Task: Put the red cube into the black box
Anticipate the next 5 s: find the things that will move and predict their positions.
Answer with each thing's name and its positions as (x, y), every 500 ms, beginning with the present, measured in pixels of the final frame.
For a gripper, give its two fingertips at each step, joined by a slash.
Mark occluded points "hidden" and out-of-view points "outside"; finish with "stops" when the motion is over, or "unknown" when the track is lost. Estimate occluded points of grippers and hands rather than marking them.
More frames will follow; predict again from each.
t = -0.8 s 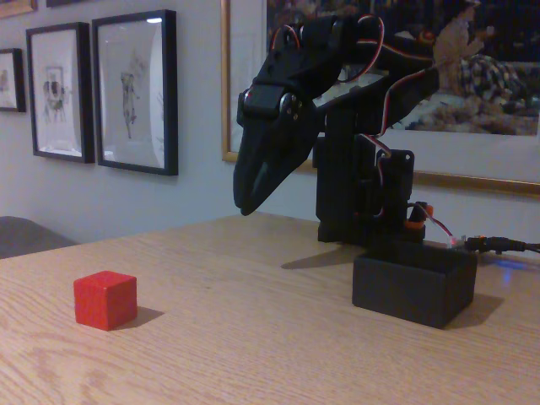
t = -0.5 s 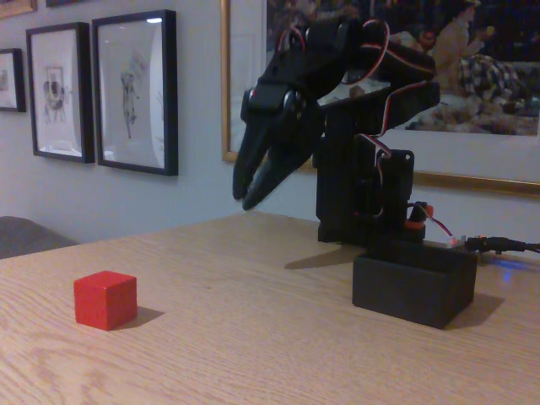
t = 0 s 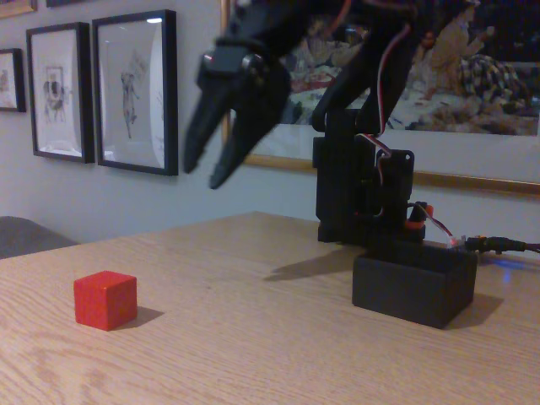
red cube: (105, 300) (105, 300) (105, 300) (105, 300) (108, 297) (111, 295) (178, 203) (326, 146) (441, 208) (425, 235) (408, 261)
black robot gripper: (187, 172)/(213, 187) (86, 208)/(138, 218) (77, 267)/(133, 261) (80, 285)/(135, 275) (86, 300)/(135, 284) (92, 314)/(134, 293) (168, 224)/(192, 209) (329, 166)/(325, 157) (447, 225)/(430, 214) (418, 231)/(408, 221) (388, 238)/(387, 228)

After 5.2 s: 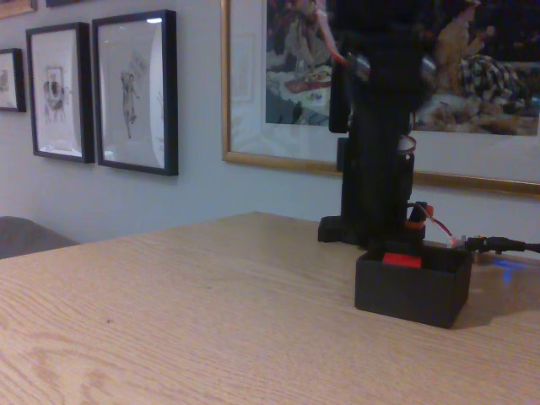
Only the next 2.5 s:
black robot gripper: (376, 240)/(378, 230) (302, 223)/(309, 221) (228, 205)/(240, 213) stops

